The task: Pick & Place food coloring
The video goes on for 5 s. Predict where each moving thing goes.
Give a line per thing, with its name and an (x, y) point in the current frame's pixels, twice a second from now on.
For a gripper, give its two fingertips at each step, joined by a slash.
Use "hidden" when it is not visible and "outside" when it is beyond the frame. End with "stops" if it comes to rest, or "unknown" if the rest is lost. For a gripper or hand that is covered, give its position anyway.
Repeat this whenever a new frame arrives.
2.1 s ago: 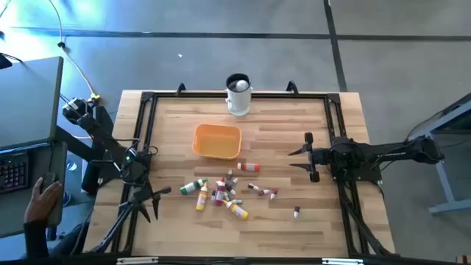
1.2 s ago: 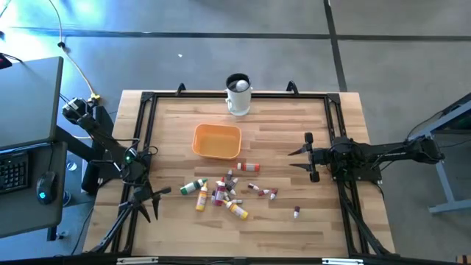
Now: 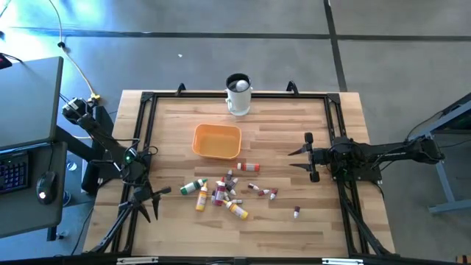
robot's left gripper: (156, 221)/(150, 223) (163, 216)/(157, 219) (179, 178)/(178, 185) (184, 170)/(184, 177) (173, 200)/(169, 206) (184, 154)/(185, 161) (181, 142)/(184, 150) (181, 150)/(185, 161) (191, 163)/(194, 172) (198, 175)/(201, 183) (198, 178)/(201, 186)

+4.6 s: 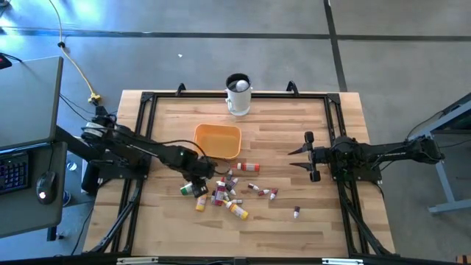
green food coloring bottle: (193, 186) (191, 184) (196, 175) (208, 154) (220, 132) (220, 137) (229, 137) (237, 138) (236, 139) stops
robot's left gripper: (199, 178)/(202, 186) (199, 178)/(201, 186) (203, 173)/(204, 178) (221, 138)/(223, 144) (224, 127)/(227, 132) (223, 134)/(225, 139) (232, 133)/(235, 137) (240, 132)/(243, 136) (241, 132)/(244, 138) (240, 131)/(245, 139) (233, 135)/(238, 143)

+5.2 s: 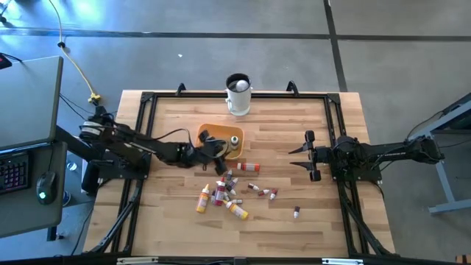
green food coloring bottle: (234, 143) (234, 143) (234, 143) (234, 143) (233, 138) stops
robot's left gripper: (226, 143)/(230, 151) (228, 149)/(229, 149) (232, 146)/(232, 146) (235, 148)/(235, 148) (235, 144)/(235, 144) (234, 146)/(234, 146) (233, 140)/(233, 140) (233, 140)/(233, 140) (230, 145)/(230, 145) (202, 150)/(202, 150) (201, 154)/(201, 154)
robot's right gripper: (290, 163)/(288, 154) (290, 163)/(288, 154) (290, 163)/(288, 154) (290, 163)/(288, 154) (290, 163)/(288, 154) (290, 163)/(288, 154) (290, 163)/(288, 154) (290, 163)/(288, 154) (291, 164)/(289, 155) (295, 160)/(294, 151) (291, 139)/(293, 130)

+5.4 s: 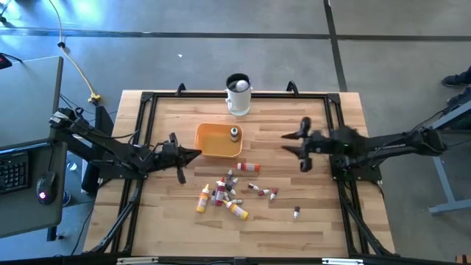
robot's right gripper: (278, 148)/(278, 139) (252, 171)/(252, 163) (244, 174)/(243, 164) (260, 176)/(259, 166) (255, 178)/(254, 168) (244, 177)/(243, 167) (253, 181)/(252, 172) (245, 181)/(244, 171) (245, 180)/(243, 172) (244, 183)/(243, 178) (229, 174)/(229, 168)

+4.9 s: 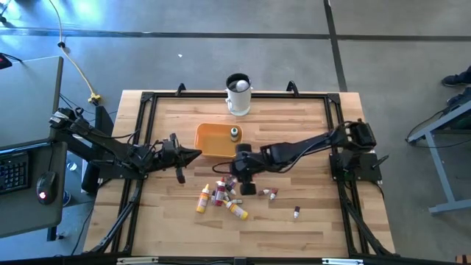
red food coloring bottle: hidden (230, 164) (235, 163) (236, 170) (258, 162) (260, 161) (251, 163) (237, 170) (226, 170) (221, 172) (221, 174)
robot's left gripper: (202, 152)/(202, 152) (203, 159)/(203, 159) (206, 163)/(206, 166) (218, 160)/(220, 169) (220, 161)/(222, 170) (220, 161)/(222, 169) (220, 161)/(222, 169) (219, 163)/(221, 171) (221, 166)/(223, 174) (222, 167)/(224, 176) (224, 171)/(224, 180)
robot's right gripper: (232, 177)/(232, 171) (227, 168)/(227, 162) (236, 166)/(235, 160) (238, 173)/(237, 167) (257, 162)/(257, 157) (258, 163)/(259, 158) (251, 166)/(251, 161) (238, 173)/(236, 167) (225, 174)/(223, 168) stops

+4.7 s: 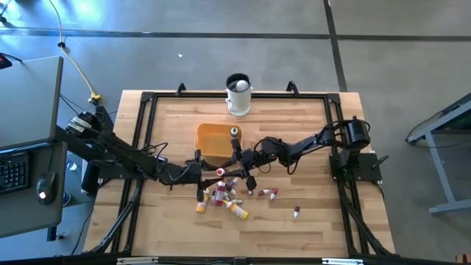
red food coloring bottle: (221, 172) (222, 174) (221, 174) (221, 174) (221, 173) (221, 173) (219, 170) (222, 161) (227, 150) (230, 141) (229, 139)
robot's left gripper: (223, 169)/(224, 178) (224, 172)/(224, 181) (227, 173)/(227, 180) (227, 169)/(228, 182) (227, 171)/(227, 178) (226, 171)/(227, 179) (223, 167)/(225, 175) (227, 144)/(230, 150) (230, 140)/(234, 146) stops
robot's right gripper: (222, 175)/(220, 169) (222, 175)/(220, 169) (223, 176)/(220, 170) (222, 174)/(220, 168) (222, 174)/(220, 168) (223, 176)/(219, 166) (228, 170)/(225, 160) (254, 165)/(254, 155) stops

